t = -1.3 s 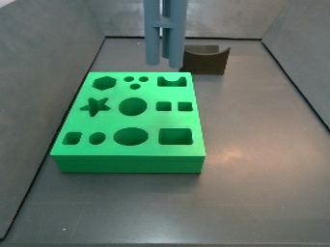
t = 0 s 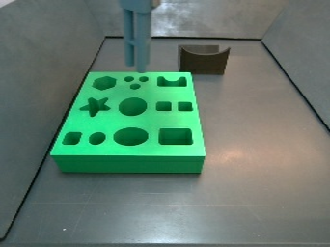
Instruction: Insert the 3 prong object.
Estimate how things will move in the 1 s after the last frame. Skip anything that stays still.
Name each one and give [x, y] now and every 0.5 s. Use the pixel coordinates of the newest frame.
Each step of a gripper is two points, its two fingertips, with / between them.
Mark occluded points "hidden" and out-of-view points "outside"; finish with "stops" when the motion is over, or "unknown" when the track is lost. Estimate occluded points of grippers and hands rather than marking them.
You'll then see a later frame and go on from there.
blue three-prong peg: [137, 24] [136, 31] [138, 39]
robot gripper: [156, 5]/[122, 0] [150, 16]/[117, 6] [150, 27]/[121, 15]

